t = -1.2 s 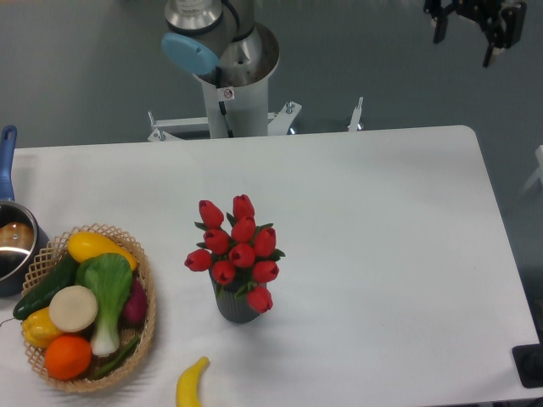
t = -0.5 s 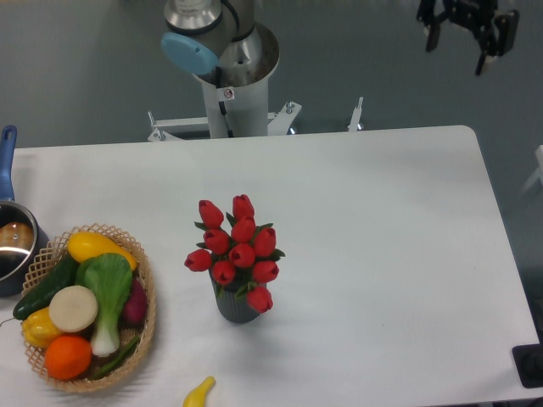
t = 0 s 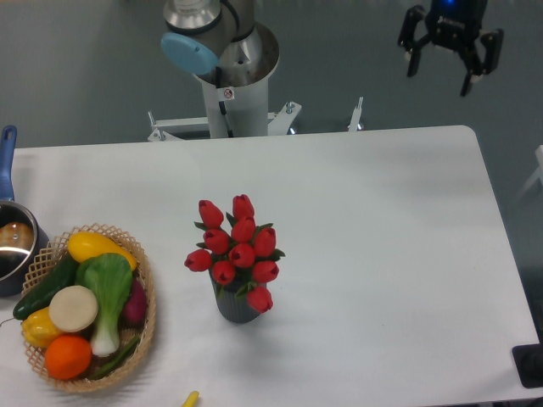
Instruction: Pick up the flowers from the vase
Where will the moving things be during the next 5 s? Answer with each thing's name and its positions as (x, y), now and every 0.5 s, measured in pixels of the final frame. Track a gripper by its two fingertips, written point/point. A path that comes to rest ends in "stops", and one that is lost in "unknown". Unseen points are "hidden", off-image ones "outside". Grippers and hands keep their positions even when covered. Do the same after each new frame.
gripper: (458, 93)/(410, 75) (451, 113)/(396, 101) (426, 138)/(371, 126) (373, 172)/(324, 153) (336, 199)/(292, 174) (295, 224)/(257, 192) (279, 240)/(244, 206) (274, 255)/(240, 220) (263, 265)/(230, 228) (255, 273)/(224, 234) (249, 280)/(219, 240)

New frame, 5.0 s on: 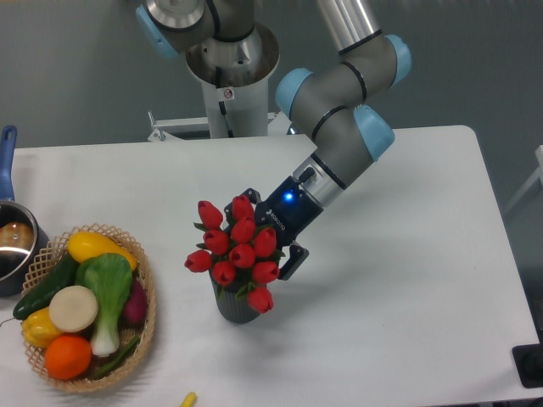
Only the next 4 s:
red tulip bouquet: (238, 253) (235, 250) (233, 247) (233, 242) (234, 227) (229, 201) (245, 177) (316, 156) (386, 134)
gripper: (249, 280)/(219, 240) (238, 276)/(217, 249) (235, 271)/(221, 253) (240, 268)/(225, 250) (244, 257)/(226, 238) (237, 234)/(217, 215) (237, 218)/(215, 197) (251, 205)/(226, 184) (363, 173)/(333, 157)

